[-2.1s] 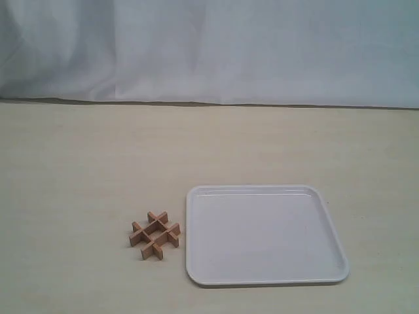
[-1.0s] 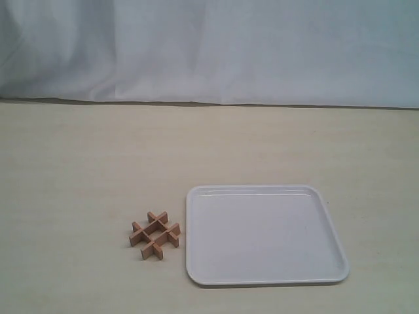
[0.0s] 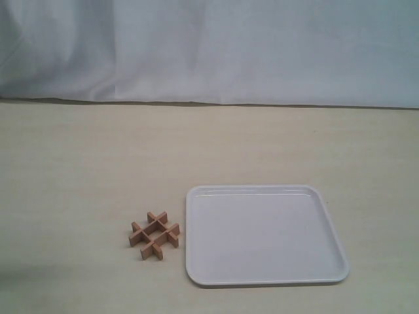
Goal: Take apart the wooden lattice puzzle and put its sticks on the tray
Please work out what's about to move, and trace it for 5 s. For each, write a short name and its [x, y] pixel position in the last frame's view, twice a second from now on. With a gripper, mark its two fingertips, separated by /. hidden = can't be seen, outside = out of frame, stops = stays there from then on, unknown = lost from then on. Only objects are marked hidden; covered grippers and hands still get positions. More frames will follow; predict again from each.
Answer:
black robot gripper: outside [81, 218]/[71, 211] [105, 226]/[95, 218] [118, 239]/[108, 232] [134, 245]/[124, 235] [137, 246]/[126, 237] [139, 242]/[128, 232] [140, 239]/[129, 230] [140, 237]/[132, 230] stops

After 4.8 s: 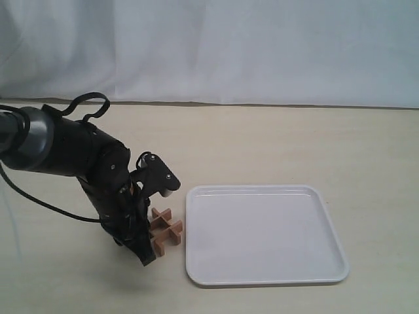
notched wooden stick: [153, 224] [153, 223] [152, 210] [175, 173] [190, 184] [205, 196] [220, 208] stops
black robot gripper: [141, 238]/[132, 230] [139, 232]/[136, 228] [138, 219]/[135, 215] [162, 184]/[159, 180] [179, 194]/[173, 188] [195, 203]/[187, 196] [211, 213]/[200, 205] [164, 231]/[153, 221] [140, 249]/[129, 239] [145, 256]/[134, 246] [149, 245]/[142, 238]

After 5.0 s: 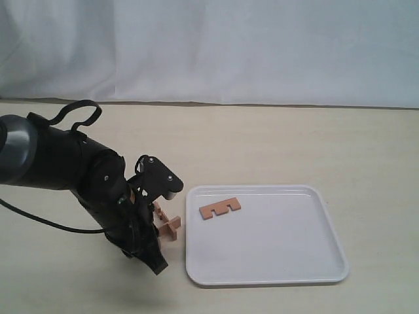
notched wooden stick: [161, 232] [163, 233] [164, 224] [184, 187] [243, 215] [236, 215] [232, 217] [228, 218] [225, 220] stops
black robot gripper: [149, 245]/[142, 238] [149, 244]/[146, 240] [150, 235]/[147, 232] [170, 199]/[166, 195] [228, 225]/[225, 221] [222, 224]/[219, 220] [192, 225]/[192, 218] [162, 225]/[165, 215] [132, 226]/[139, 213] [133, 231]/[141, 221] [136, 231]/[142, 222]

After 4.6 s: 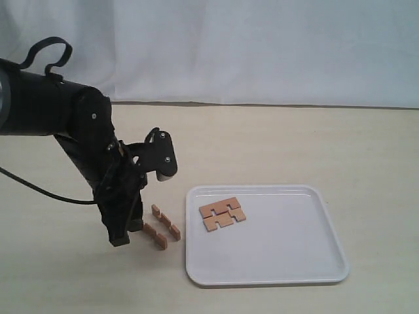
notched wooden stick: [151, 232] [151, 232] [151, 232] [151, 232] [151, 232] [152, 233] [155, 218] [236, 203] [250, 228] [245, 240] [240, 245]
black robot gripper: [134, 231]/[141, 221] [136, 231]/[142, 222] [138, 232]/[143, 224] [138, 232]/[143, 224] [138, 232]/[143, 224] [139, 230]/[142, 225] [142, 220]/[144, 215] [223, 212]/[220, 207] [238, 237]/[235, 233] [200, 214]/[194, 209] [153, 177]/[144, 171]

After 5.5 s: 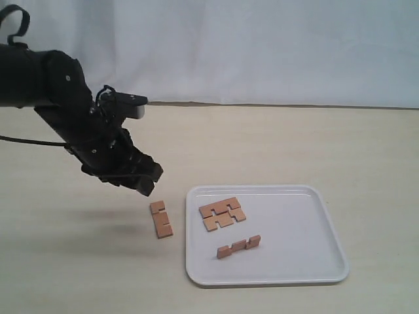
notched wooden stick: [161, 220] [161, 220] [161, 220] [158, 220] [155, 220] [172, 179] [269, 188] [276, 213] [282, 218] stops
black robot gripper: [131, 188]/[118, 184] [171, 208]/[146, 203] [175, 209]/[142, 205] [170, 210]/[145, 208] [164, 211]/[148, 210] [183, 170]/[168, 168] [281, 183]/[265, 180] [287, 202]/[272, 200] [277, 169]/[257, 172] [175, 153]/[159, 151] [37, 154]/[18, 150]

